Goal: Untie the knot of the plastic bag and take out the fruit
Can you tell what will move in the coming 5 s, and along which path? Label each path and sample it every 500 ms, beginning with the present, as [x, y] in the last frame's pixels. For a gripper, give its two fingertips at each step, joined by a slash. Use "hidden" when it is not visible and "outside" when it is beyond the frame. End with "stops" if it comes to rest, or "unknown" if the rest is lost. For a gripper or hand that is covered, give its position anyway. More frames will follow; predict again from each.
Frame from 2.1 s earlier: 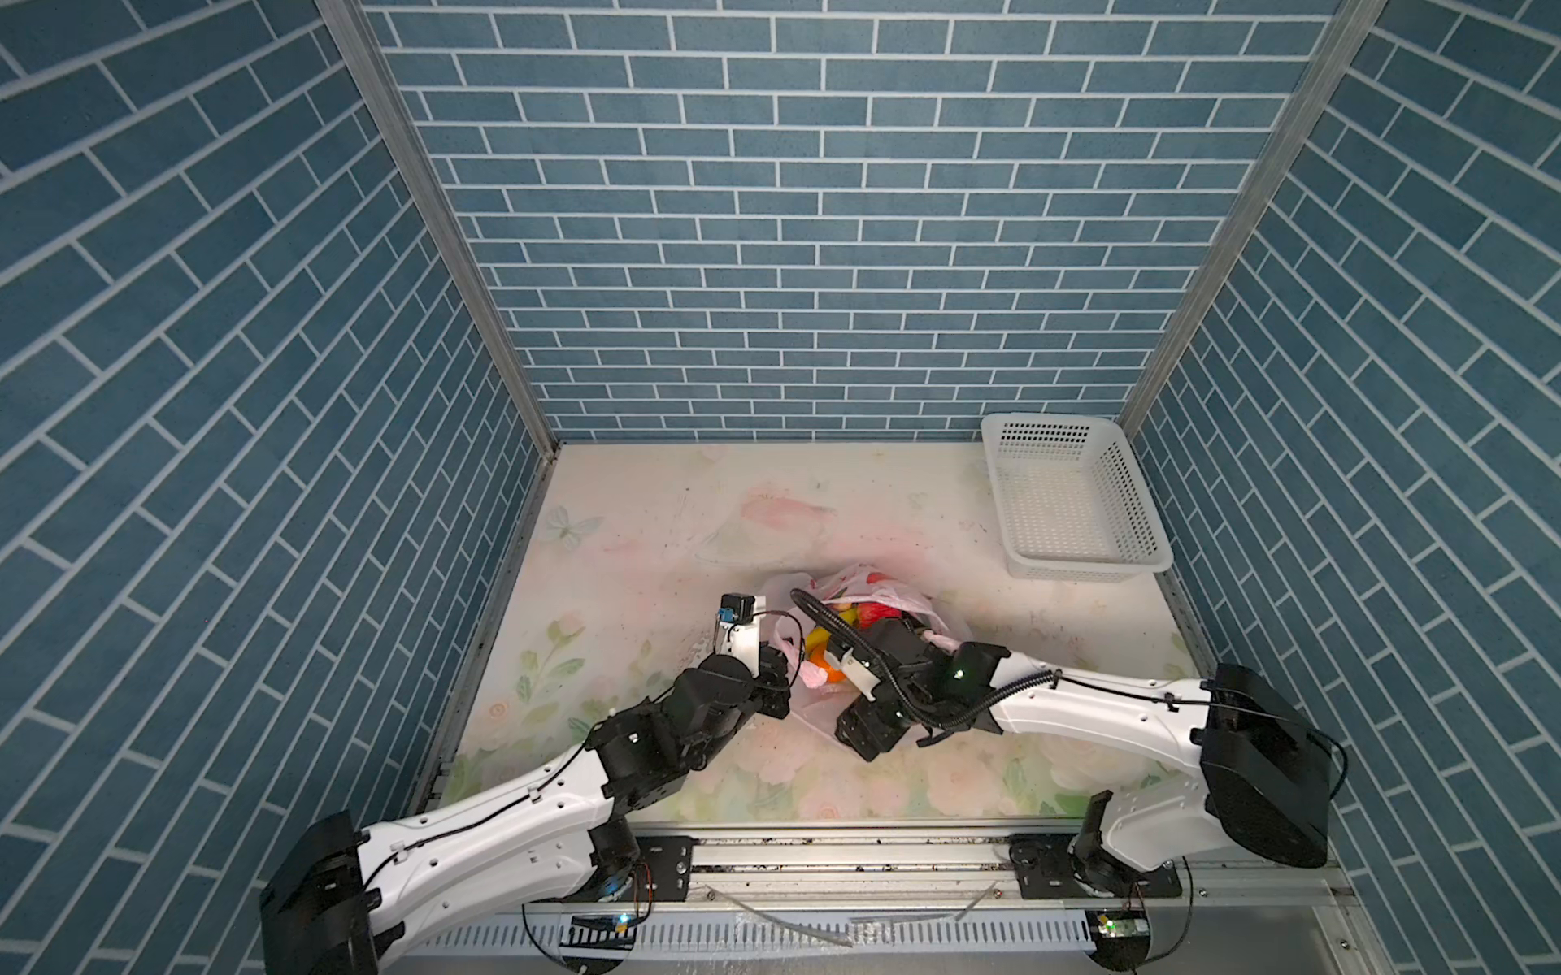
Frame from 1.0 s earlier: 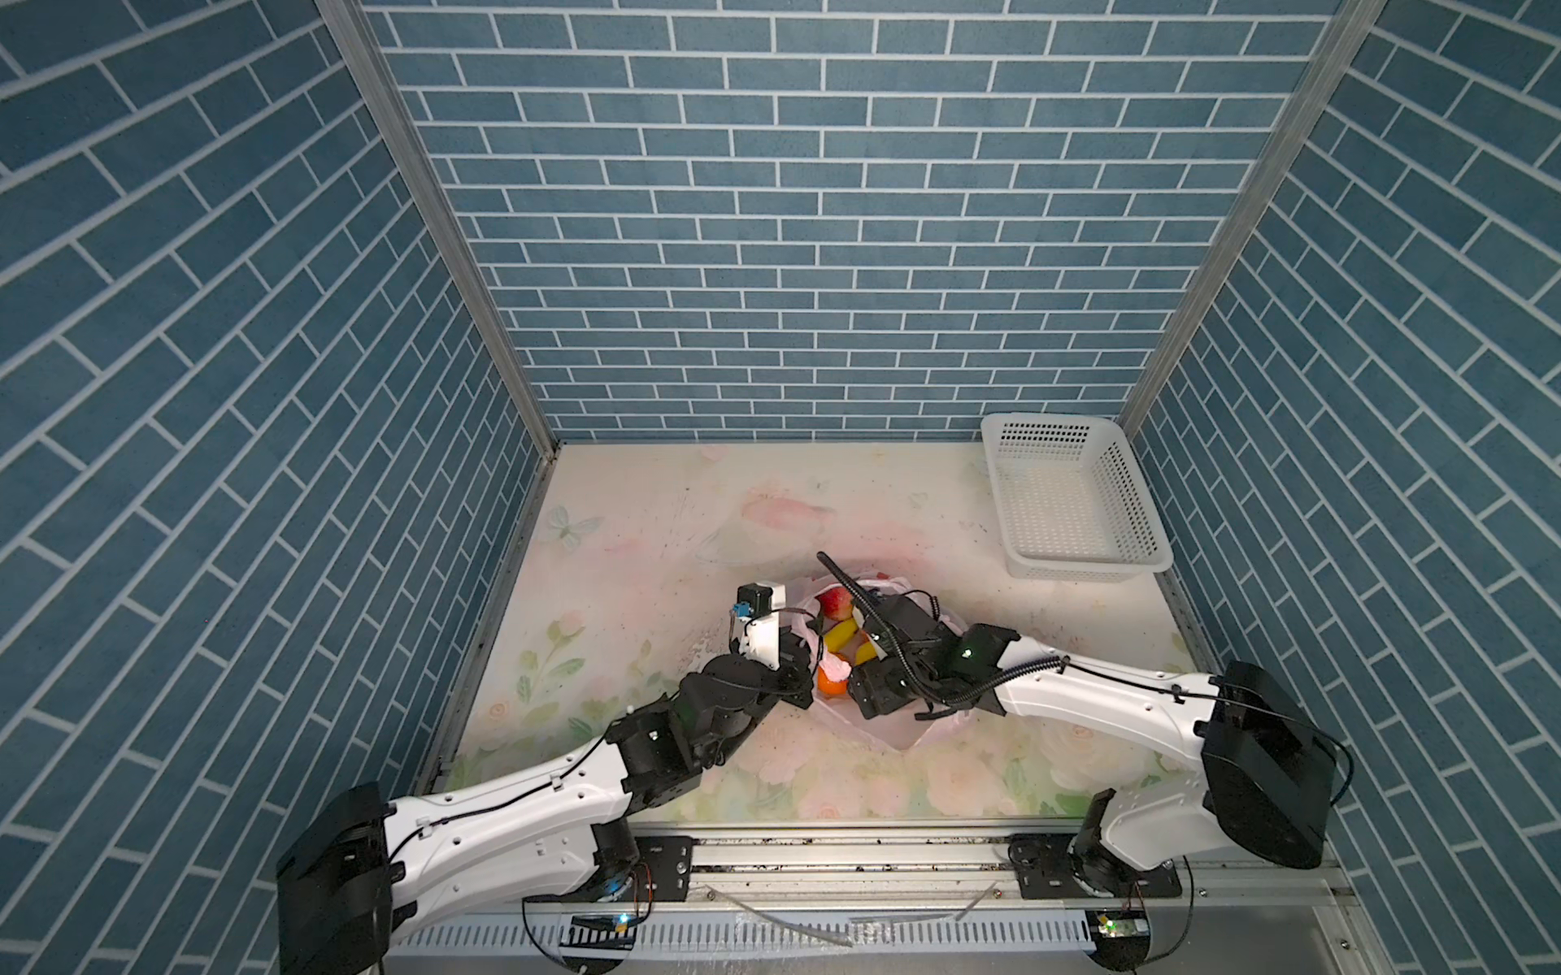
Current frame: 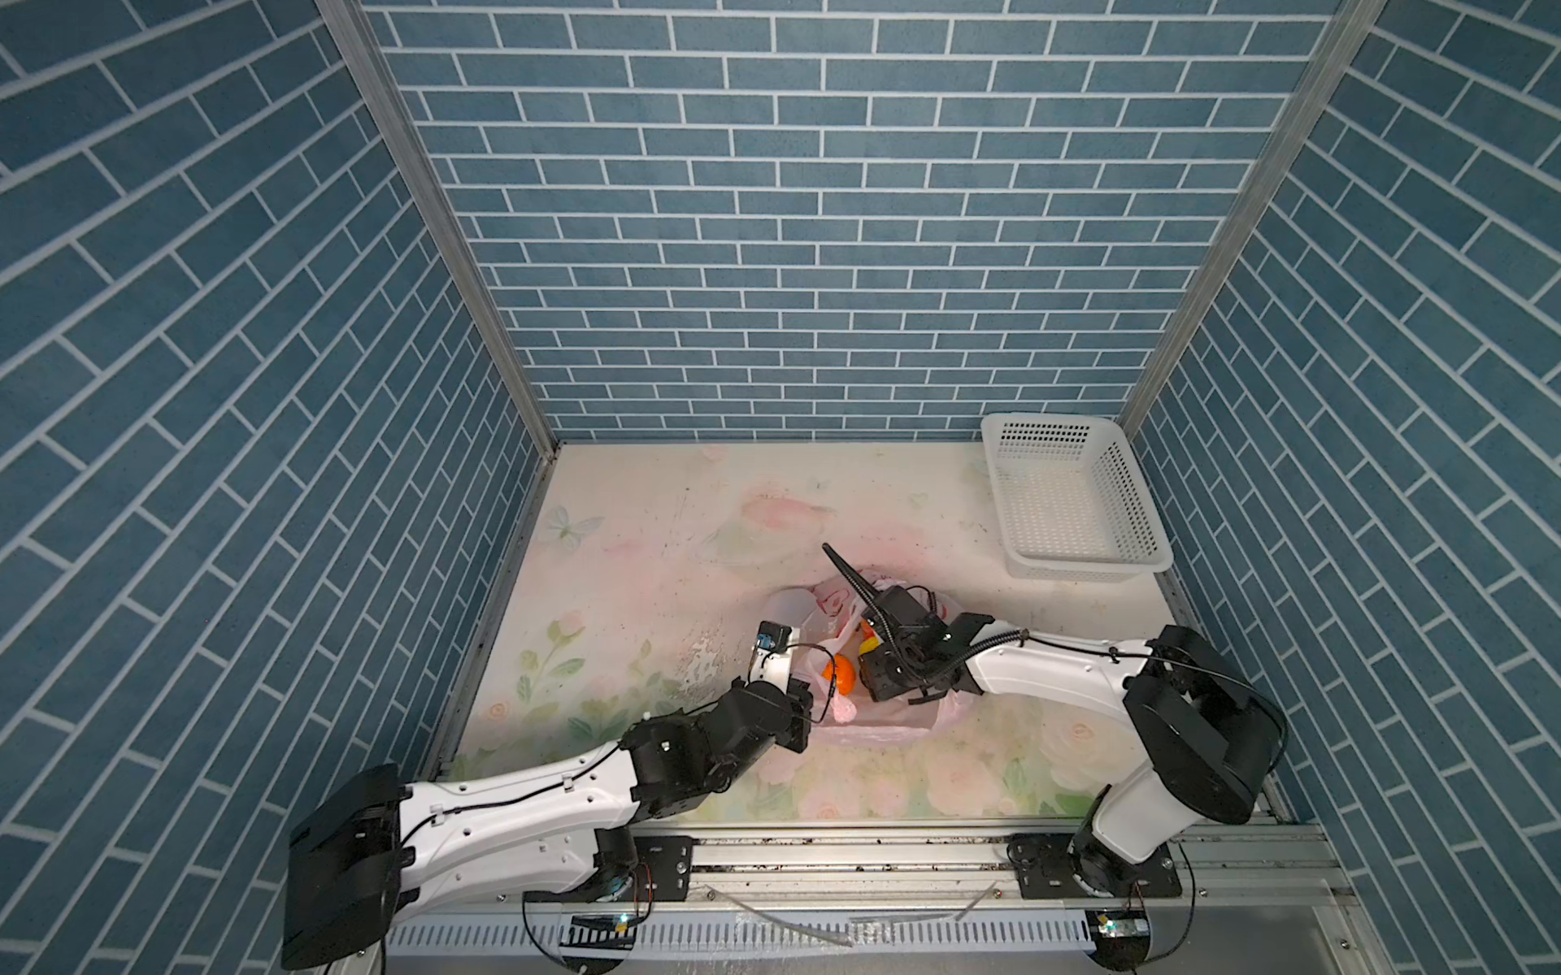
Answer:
yellow lemon: [873, 648] [868, 656] [876, 654] [911, 583] [996, 509] hidden [1034, 531] [1056, 543] stops
robot's left gripper: [810, 678]/[810, 678] [815, 681]/[815, 681] [806, 684]/[806, 684] [807, 675]/[807, 675] [792, 653]/[792, 653] stops
robot's right gripper: [864, 677]/[894, 666] [857, 684]/[886, 671] [863, 685]/[893, 670] [883, 619]/[915, 607] [974, 513]/[1008, 515] [1016, 508]/[1045, 517] [1008, 526]/[1039, 536] [1003, 511]/[1044, 521] [925, 503]/[967, 503] [856, 586]/[896, 575] [869, 682]/[903, 661]

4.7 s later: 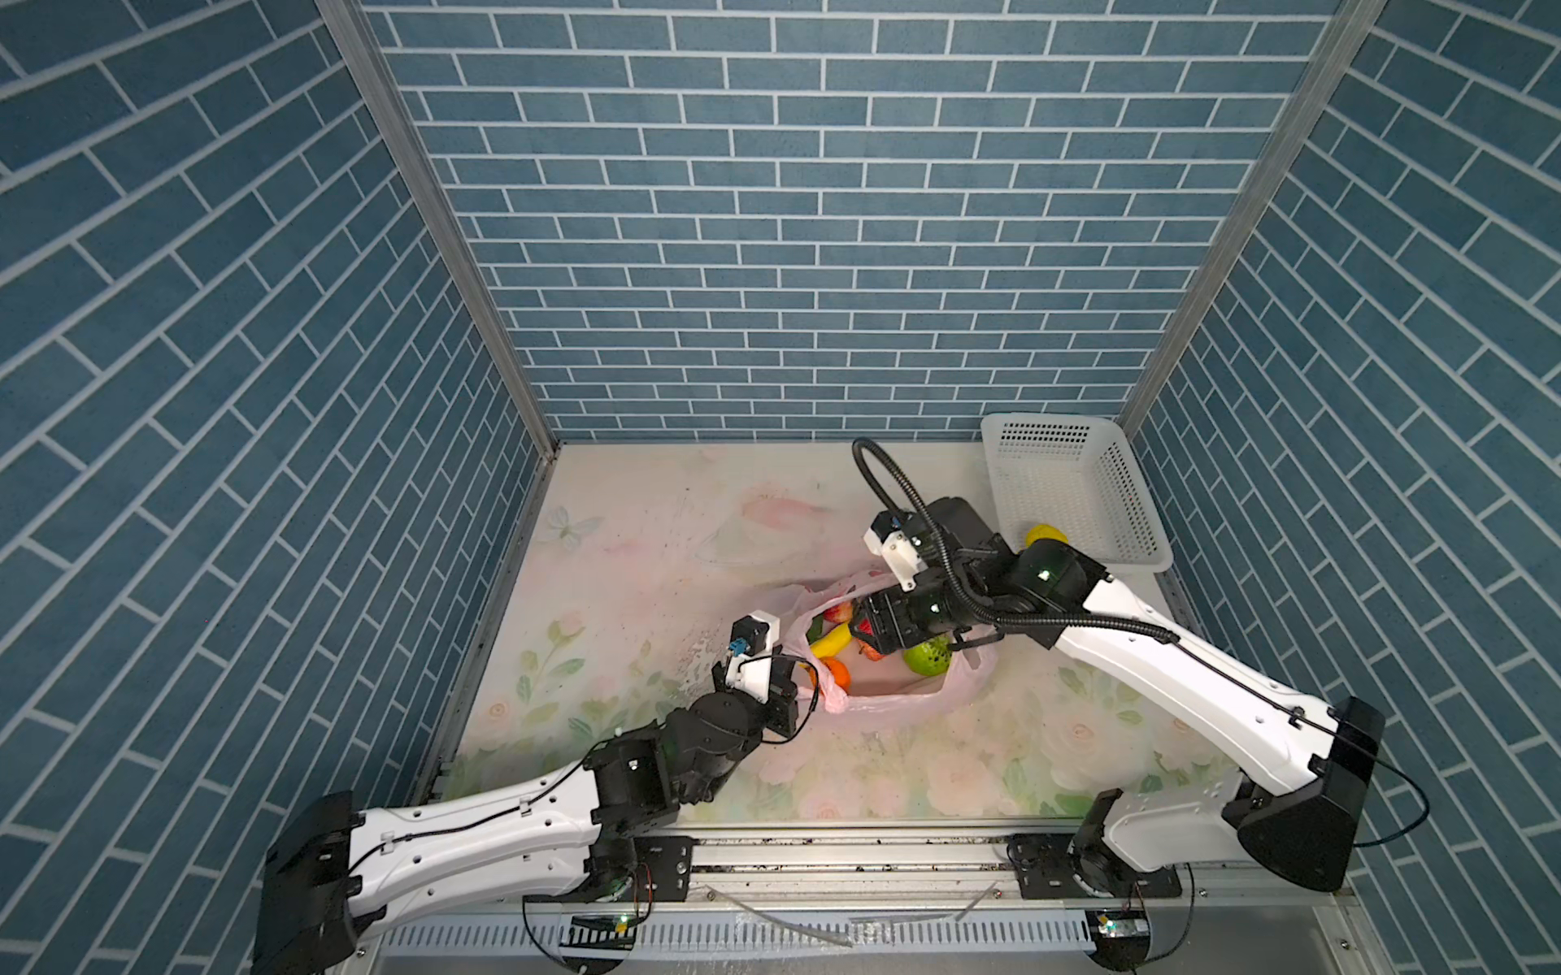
red fruit: [876, 636] [874, 640] [868, 640] [864, 637] [866, 631] hidden hidden [859, 624] [887, 582] [954, 502] [1037, 485]
robot's left gripper: [798, 643]/[800, 644] [796, 639]/[798, 640] [801, 636]/[803, 637] [817, 651]/[819, 652] [823, 660]/[825, 661] [826, 659]/[828, 660] [819, 653]/[821, 654] [809, 640]/[811, 641] stops
robot's right gripper: [852, 629]/[891, 614] [879, 695]/[909, 674] [881, 729]/[911, 702] [845, 665]/[886, 648] [852, 646]/[896, 641] [850, 638]/[887, 635] [835, 636]/[872, 633] [840, 657]/[876, 648] [852, 606]/[890, 597] [943, 511]/[982, 513] [1027, 483]/[1063, 494]

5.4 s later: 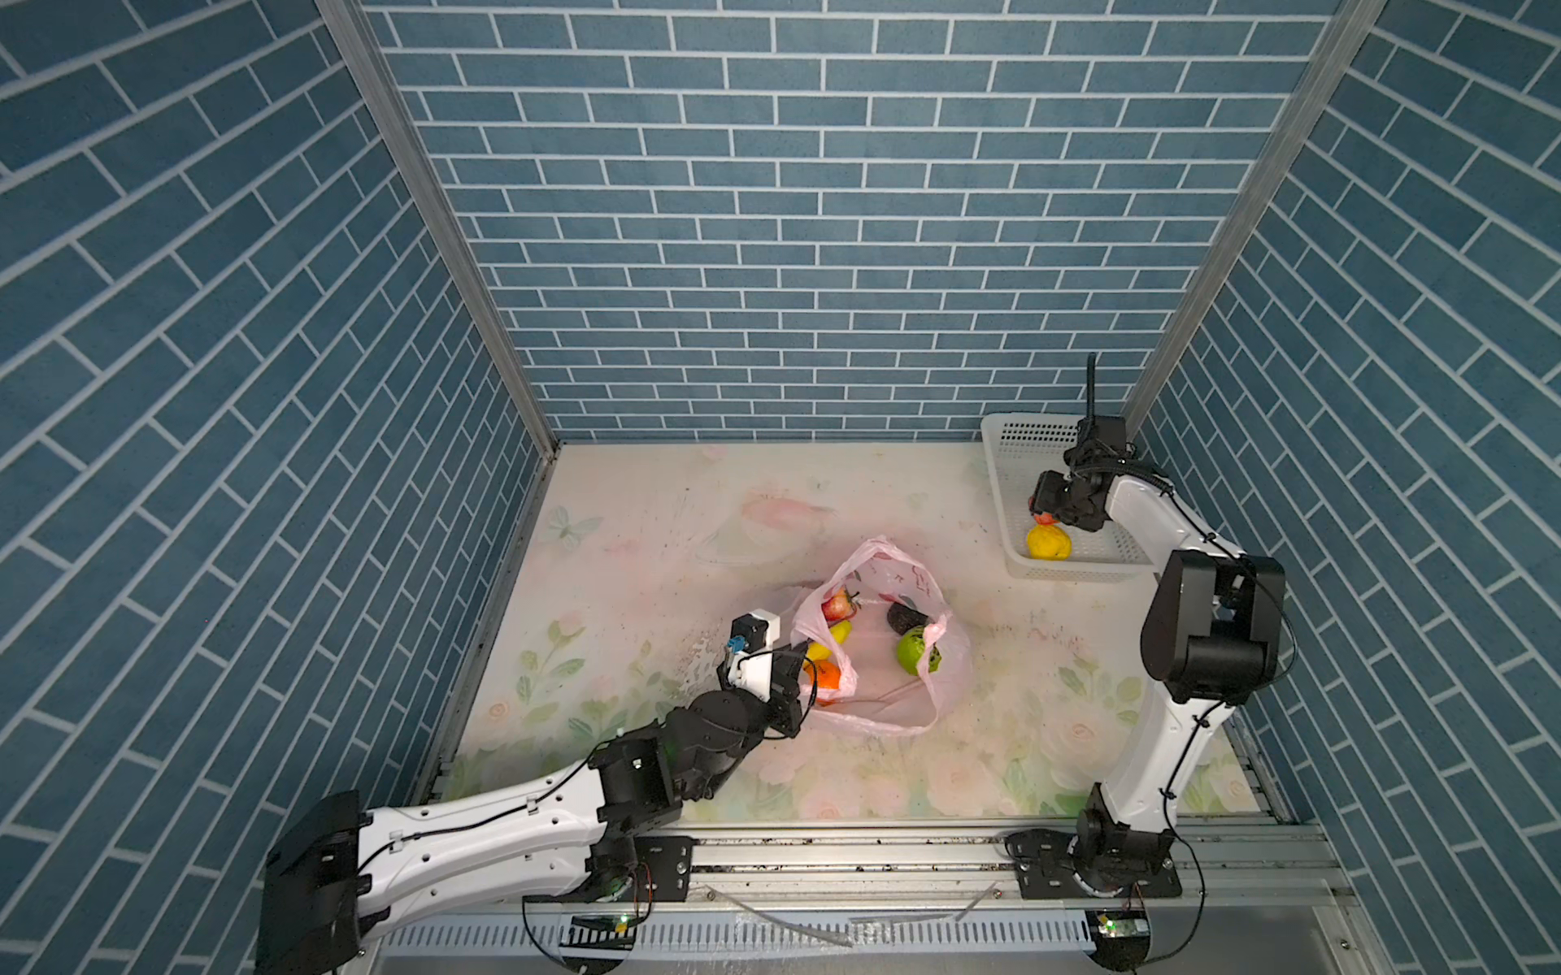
red fruit: [1046, 507] [1022, 487] hidden [1024, 478] stops
robot's left gripper: [804, 644]/[806, 645] [805, 644]/[807, 645] [808, 641]/[810, 642] [808, 638]/[811, 639] [805, 633]/[807, 634] [804, 630]/[806, 631] [809, 634]/[811, 635] [813, 639]/[815, 640] [824, 651]/[826, 652] stops
robot's right gripper: [1034, 502]/[1066, 513] [1037, 496]/[1080, 509] [983, 477]/[1028, 485] [862, 558]/[904, 547] [854, 608]/[893, 593] [888, 689]/[925, 666] [879, 711]/[917, 684] [849, 668]/[894, 650] [895, 636]/[947, 625] [907, 636]/[956, 627] [904, 638]/[942, 632]

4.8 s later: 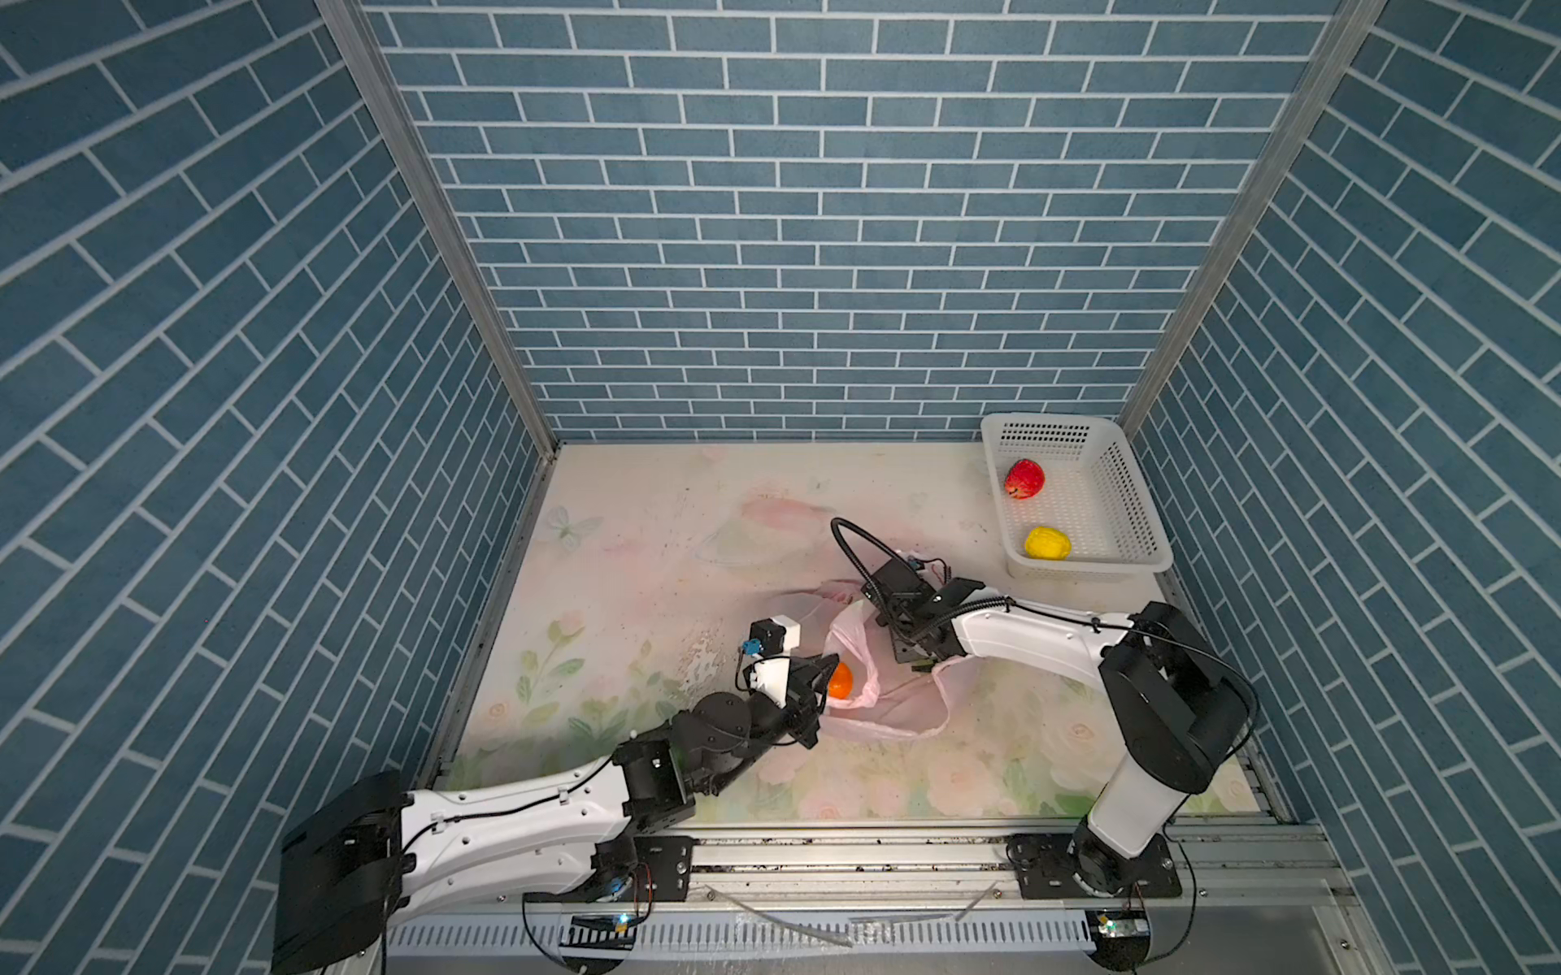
green fruit: hidden hidden [895, 653] hidden [1056, 500] [1071, 510] [1085, 526] hidden hidden [1066, 490] [1066, 490]
robot's left gripper: [836, 656]/[837, 657] [829, 650]/[831, 651] [824, 645]/[826, 646] [823, 644]/[825, 645] [822, 643]/[824, 644] [819, 645]/[821, 646] [818, 647]/[820, 648] [817, 646]/[819, 647] [820, 642]/[823, 644] [816, 635]/[818, 637] [814, 632]/[816, 633]
robot's right gripper: [909, 638]/[946, 631] [881, 645]/[919, 636] [863, 621]/[902, 610] [910, 523]/[952, 518] [1015, 470]/[1056, 477] [1055, 502]/[1090, 511] [1064, 498]/[1109, 510] [1035, 488]/[1082, 498] [916, 523]/[962, 518] [855, 580]/[901, 563] [877, 661]/[920, 641]

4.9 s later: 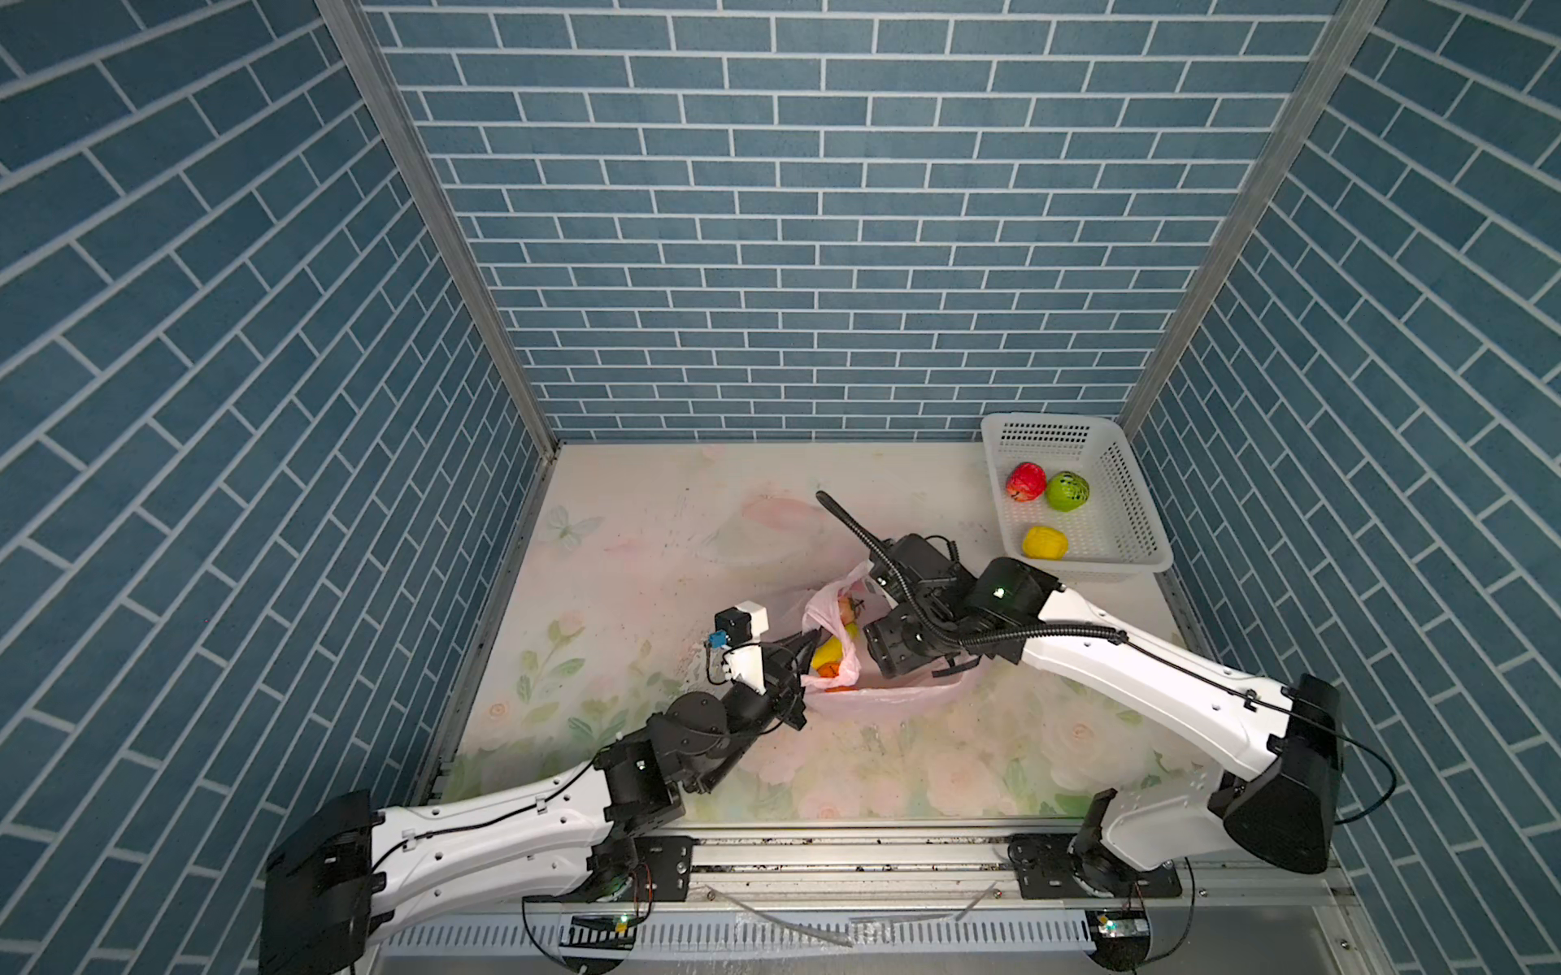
pink plastic bag: [883, 636] [875, 648] [869, 657] [868, 661] [862, 667] [859, 669] [864, 659] [862, 658] [851, 667] stops
robot's left gripper: [815, 632]/[817, 633] [810, 633]/[812, 633] [822, 650]/[823, 650] [810, 656]/[811, 657] [800, 671]/[801, 671] [799, 677]/[800, 677] [805, 659]/[806, 660] [817, 634]/[818, 635] [801, 663]/[801, 663] [800, 676]/[800, 676] [802, 676]/[803, 676]
robot's right gripper: [872, 651]/[915, 632] [891, 709]/[931, 684] [870, 699]/[915, 679] [823, 675]/[867, 668] [804, 689]/[848, 684] [808, 698]/[846, 693] [831, 680]/[875, 675] [824, 695]/[867, 689] [793, 693]/[836, 688] [801, 717]/[836, 710] [806, 702]/[837, 696]

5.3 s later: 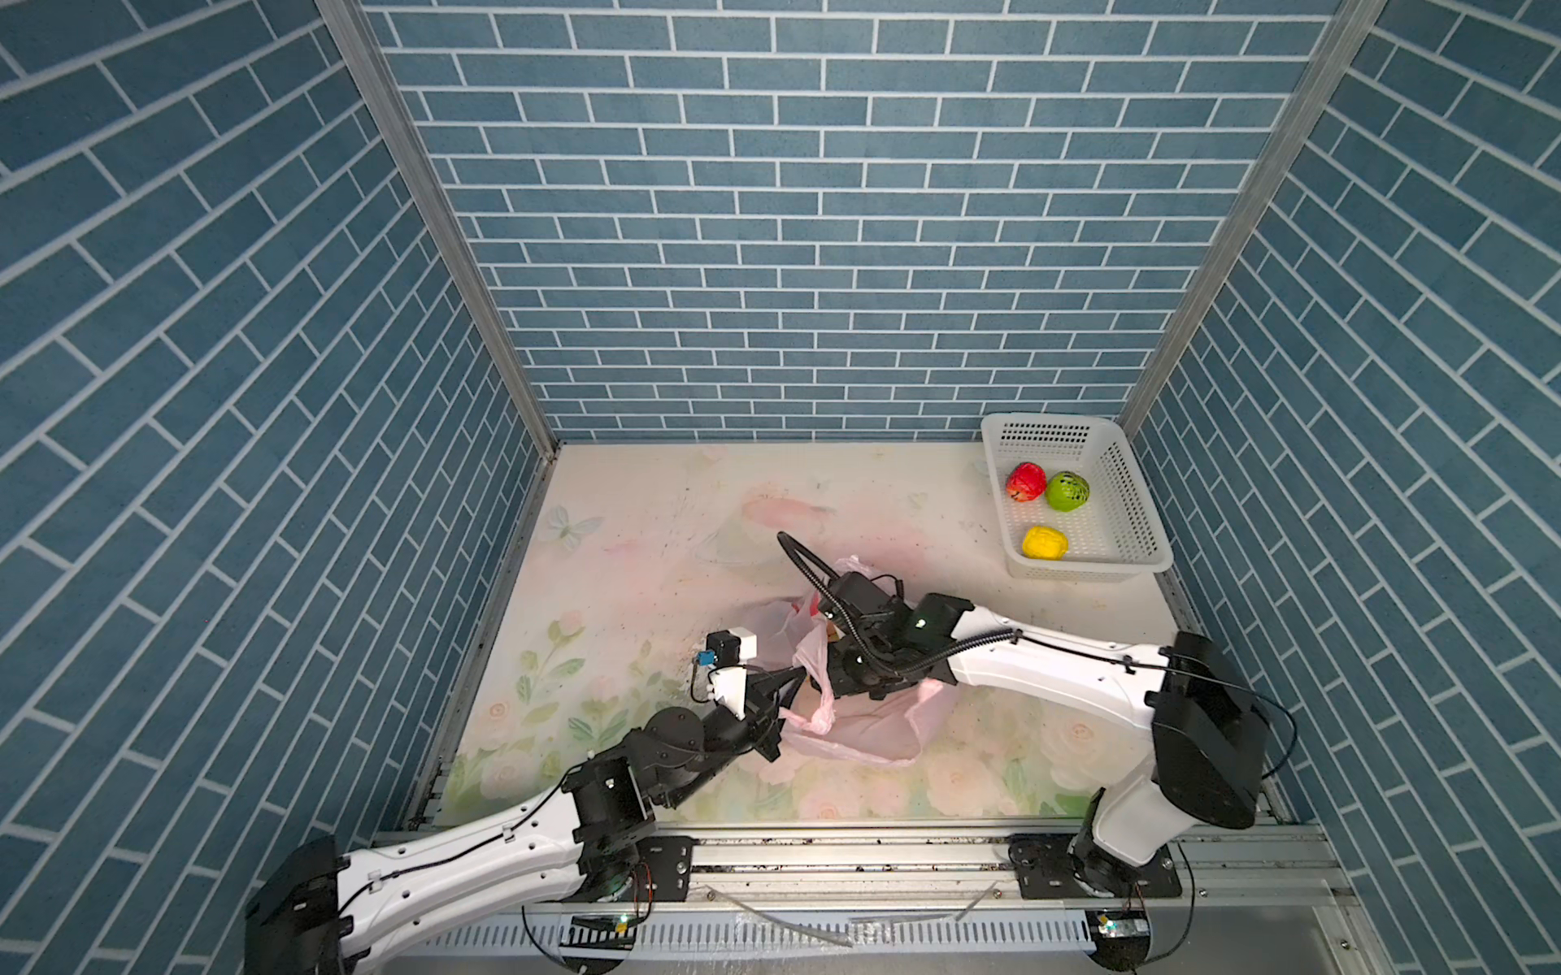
small orange: hidden [839, 635] [842, 624] [907, 544] [1009, 503] [1046, 509] hidden hidden hidden [1027, 517] [1027, 517]
robot's left gripper: [805, 671]/[805, 671] [803, 653]/[804, 654] [800, 640]/[800, 641] [799, 638]/[799, 638] [795, 642]/[796, 642] [797, 643]/[798, 643] [802, 642]/[803, 643] stops
robot's right gripper: [814, 682]/[845, 675] [831, 676]/[864, 669] [833, 651]/[866, 640] [893, 560]/[926, 558] [1003, 502]/[1035, 509] [1037, 496]/[1071, 506] [1034, 499]/[1076, 511] [941, 504]/[984, 506] [852, 569]/[893, 558] [855, 680]/[895, 657] [865, 708]/[901, 683]

